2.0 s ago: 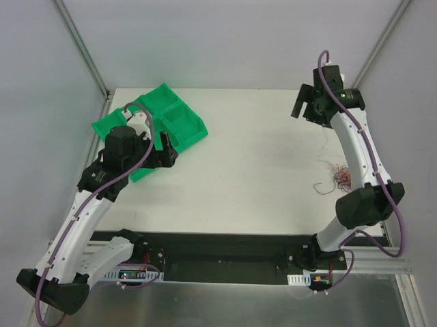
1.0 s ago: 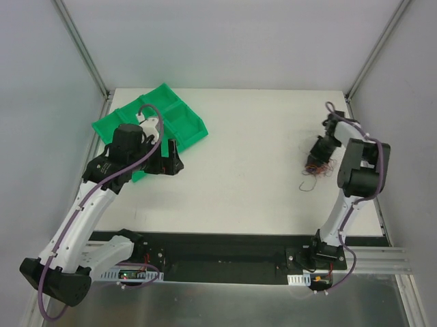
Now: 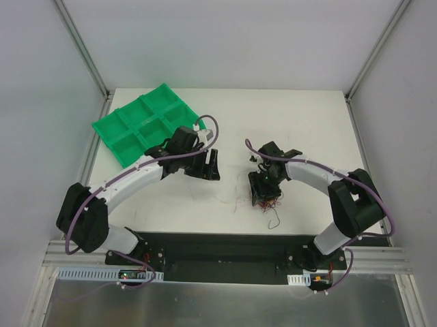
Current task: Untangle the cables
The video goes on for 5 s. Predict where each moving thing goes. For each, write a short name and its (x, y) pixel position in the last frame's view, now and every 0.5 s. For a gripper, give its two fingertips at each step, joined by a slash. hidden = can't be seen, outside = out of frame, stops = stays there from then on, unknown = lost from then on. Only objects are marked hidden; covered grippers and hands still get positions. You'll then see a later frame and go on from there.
multicolored cable tangle: (268, 199) (267, 198) (268, 198) (268, 197) (268, 196) (268, 196) (269, 196) (273, 195) (286, 194) (296, 194) (298, 194)
long white cable: (217, 189) (217, 190) (219, 191) (224, 195) (220, 190) (220, 187) (221, 187) (215, 179) (196, 149) (183, 126) (185, 122)
short white cable: (241, 191) (241, 191) (241, 191) (240, 194) (240, 196) (240, 197) (241, 196) (242, 191) (244, 173) (241, 161) (211, 129)
robot's left gripper: (205, 175)/(220, 178) (229, 182)/(238, 186) (235, 191)/(241, 194) (233, 203)/(234, 204) (227, 186)/(236, 192) (234, 172)/(244, 180) (235, 180)/(236, 180) (226, 155)/(227, 156) (190, 114)/(191, 114) (153, 90)/(154, 90) (164, 73)/(165, 73)
robot's right gripper: (253, 204)/(263, 203) (260, 193)/(273, 193) (260, 196)/(273, 196) (260, 197)/(271, 197) (262, 196)/(267, 197) (262, 197)/(267, 197) (258, 195)/(270, 196) (268, 194)/(277, 195) (281, 194)/(290, 196) (292, 194)/(305, 197) (289, 188)/(308, 189)

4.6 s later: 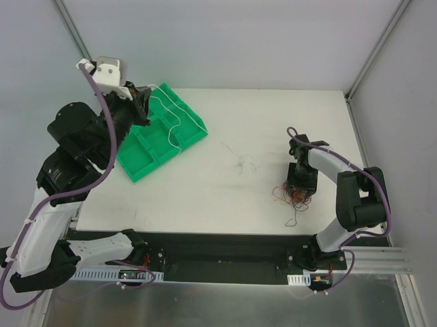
long white cable: (182, 125) (185, 122) (204, 136) (198, 191) (196, 200) (189, 192) (171, 183) (163, 149) (173, 143) (205, 188) (214, 209)
short white cable: (240, 161) (206, 125) (231, 164) (242, 189) (251, 193) (265, 177) (289, 169) (299, 166) (300, 170) (300, 171) hidden
robot's left gripper: (149, 86)/(150, 87) (172, 75)/(173, 75) (185, 107)/(186, 107) (190, 173)/(191, 173) (191, 175)/(192, 176) (161, 173)/(162, 173) (106, 160)/(107, 160) (130, 131)/(131, 131) (158, 117)/(159, 116) (195, 164)/(196, 164) (194, 183)/(194, 183)
robot's right gripper: (293, 195)/(306, 197) (285, 181)/(305, 181) (270, 178)/(288, 179) (261, 187)/(273, 188) (259, 193)/(265, 193) (276, 180)/(276, 180) (316, 173)/(316, 173) (301, 167)/(301, 167) (294, 172)/(299, 173) (255, 172)/(271, 172) (215, 197)/(223, 198)

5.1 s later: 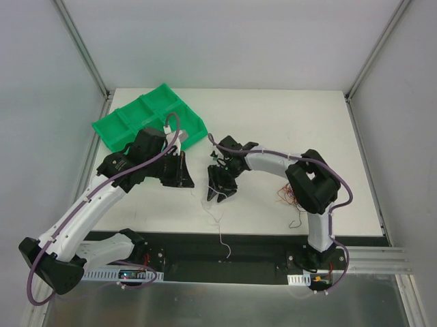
long white cable: (215, 213) (204, 203) (179, 179) (147, 156) (142, 153) (155, 129) (160, 118) (160, 117) (156, 119) (157, 123) (160, 134)
short white cable: hidden hidden hidden (285, 173) (299, 174) stops
robot's left gripper: (194, 185)/(194, 185) (193, 185)/(193, 186) (124, 151)/(125, 151) (105, 143)/(106, 143) (133, 127)/(134, 127) (132, 65)/(133, 65) (124, 39)/(125, 39) (120, 58)/(121, 58) (111, 65)/(112, 65) (110, 82)/(111, 81) (144, 110)/(145, 110)
robot's right gripper: (208, 200)/(217, 201) (212, 205)/(214, 205) (261, 177)/(261, 177) (280, 183)/(288, 181) (268, 171)/(280, 169) (271, 167)/(285, 165) (279, 171)/(294, 170) (280, 171)/(295, 170) stops

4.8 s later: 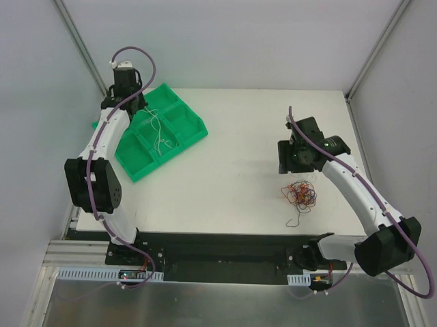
long white cable: (158, 131) (163, 137) (164, 137) (163, 135) (160, 135) (159, 135) (161, 140) (161, 139) (159, 137) stops
robot's left gripper: (137, 103)/(138, 102) (146, 130)/(147, 130) (149, 131)/(149, 131) (142, 127)/(153, 124) (146, 123)/(166, 118) (150, 114)/(169, 115) (166, 129)/(167, 129) (172, 129)/(173, 129) (166, 123)/(172, 120) (147, 119)/(163, 115) (147, 135)/(153, 134)
robot's right gripper: (281, 171)/(295, 170) (284, 173)/(299, 172) (284, 174)/(299, 174) (285, 176)/(300, 175) (284, 178)/(299, 178) (286, 184)/(301, 184) (287, 186)/(302, 186) stops

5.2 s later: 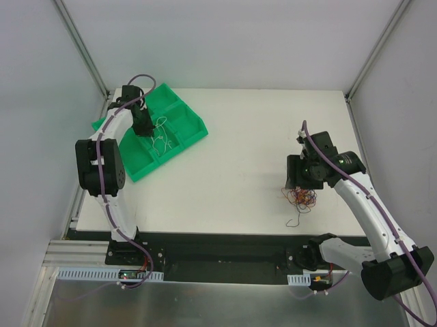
short white cable: hidden hidden hidden (299, 174) (299, 174) (297, 172) (279, 175) (249, 185) (231, 192) stops
robot's left gripper: (153, 135)/(154, 135) (157, 138)/(157, 137) (146, 134)/(157, 127) (172, 143)/(187, 138) (181, 172)/(197, 171) (180, 173)/(198, 173) (177, 175)/(194, 175) (181, 174)/(197, 174) (192, 184)/(205, 182) (225, 183)/(236, 181) (234, 189)/(235, 188)
robot's right gripper: (287, 187)/(303, 187) (287, 187)/(302, 187) (285, 188)/(301, 188) (282, 182)/(296, 184) (290, 180)/(302, 184) (292, 158)/(301, 166) (290, 160)/(294, 163) (243, 176)/(243, 176) (239, 184)/(248, 185) (243, 185)/(248, 186) (248, 188)/(254, 189)

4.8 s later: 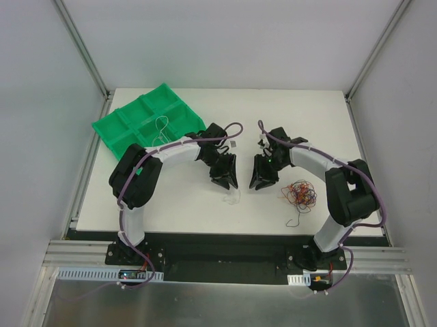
short white cable: (231, 195) (234, 191) (238, 182) (221, 149) (170, 111) (157, 118) (156, 124) (155, 131) (155, 134) hidden (155, 134)
robot's left gripper: (231, 188)/(238, 187) (235, 185)/(236, 185) (237, 175)/(237, 175) (198, 128)/(199, 128) (170, 107)/(171, 107) (159, 107)/(160, 107) (159, 112)/(160, 112) (162, 122)/(163, 122) (162, 131)/(168, 127) (168, 133)/(182, 126) (203, 181)/(217, 184)
robot's right gripper: (250, 187)/(255, 188) (238, 189)/(246, 191) (230, 184)/(237, 187) (289, 167)/(295, 170) (283, 164)/(293, 167) (289, 163)/(302, 165) (294, 167)/(308, 170) (296, 173)/(310, 175) (296, 170)/(310, 173) (302, 166)/(312, 173) (293, 194)/(302, 201)

